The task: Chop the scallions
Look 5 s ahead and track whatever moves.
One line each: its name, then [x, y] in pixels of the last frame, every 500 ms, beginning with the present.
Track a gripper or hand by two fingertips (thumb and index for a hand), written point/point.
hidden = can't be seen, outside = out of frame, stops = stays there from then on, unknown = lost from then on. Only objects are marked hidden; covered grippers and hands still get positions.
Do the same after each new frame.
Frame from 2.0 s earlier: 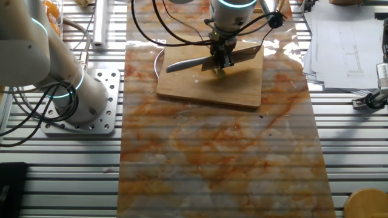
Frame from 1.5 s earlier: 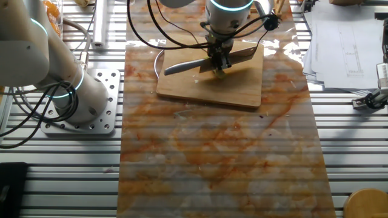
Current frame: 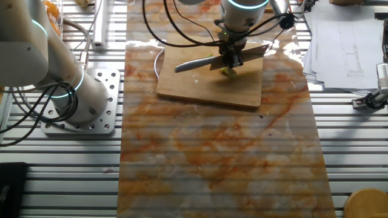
steel kitchen knife: [225, 59] [222, 62] [222, 66] [220, 70] [219, 70] [227, 63] [228, 62] [225, 66] [223, 69] [225, 70] [234, 62]
green scallion bunch: [228, 71] [228, 74] [228, 74] [226, 76] [225, 76] [228, 74] [229, 75] [230, 76] [230, 76] [231, 76] [240, 70]
gripper: [224, 66]/[224, 66] [220, 69]/[220, 69] [220, 72]/[220, 72] [218, 77]/[218, 77] [218, 77]/[219, 77] [227, 69]/[227, 69] [229, 67]/[229, 68] [223, 72]/[224, 72] [223, 75]/[223, 75] [223, 75]/[223, 76] [233, 69]/[234, 69]

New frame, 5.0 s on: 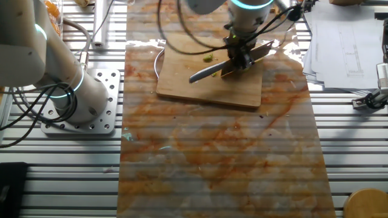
steel kitchen knife: [234, 62] [230, 64] [229, 65] [232, 67] [234, 69] [233, 71] [235, 70] [234, 72] [235, 69] [231, 69] [226, 68]
gripper: [235, 68]/[235, 68] [230, 70]/[230, 70] [227, 72]/[227, 72] [231, 72]/[231, 73] [234, 75]/[234, 76] [235, 75]/[235, 75] [234, 76]/[234, 76] [238, 73]/[238, 73] [234, 76]/[234, 76] [229, 79]/[229, 79] [225, 73]/[225, 73]

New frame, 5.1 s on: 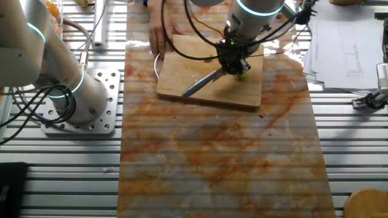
steel kitchen knife: [226, 68] [225, 67] [226, 66] [236, 63] [245, 61] [251, 60] [252, 64] [247, 69] [249, 68] [249, 68] [249, 64]
wooden cutting board: [211, 71] [220, 71] [228, 71] stops
green scallion bunch: [240, 73] [249, 73] [255, 72] stops
small green scallion piece: [208, 58] [216, 58] [223, 58] stops
human hand: [183, 34]/[170, 51] [188, 34]/[178, 50] [192, 33]/[184, 48] [190, 33]/[184, 48] [188, 33]/[184, 47] [187, 33]/[184, 47] outside outside outside outside outside
gripper: [224, 73]/[225, 73] [225, 72]/[225, 72] [226, 71]/[226, 71] [236, 70]/[237, 70] [251, 64]/[251, 64] [251, 65]/[251, 65] [252, 68]/[252, 68] stops

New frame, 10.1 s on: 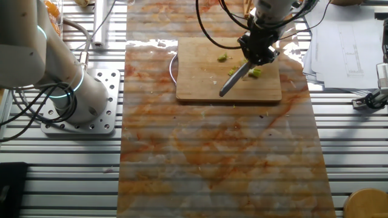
steel kitchen knife: [249, 65] [250, 69] [249, 72] [247, 70] [249, 69] [251, 74] [251, 78] [251, 80] [250, 79] [250, 76] [251, 76]
gripper: [251, 67]/[251, 67] [252, 69]/[253, 69] [250, 74]/[250, 74] [250, 70]/[250, 70] [252, 69]/[252, 69] [253, 75]/[253, 75] [251, 80]/[251, 80] [248, 84]/[248, 84] [249, 76]/[250, 76] stops

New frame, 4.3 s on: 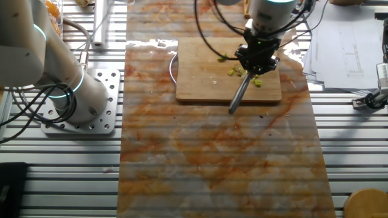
steel kitchen knife: [250, 76] [251, 76] [251, 75] [254, 78] [256, 83] [256, 85] [253, 84] [252, 84] stops
gripper: [251, 77]/[251, 77] [252, 77]/[252, 77] [252, 76]/[253, 76] [255, 80]/[256, 81] [257, 83]/[258, 83] [258, 84]/[258, 85] [255, 85]/[255, 85] stops

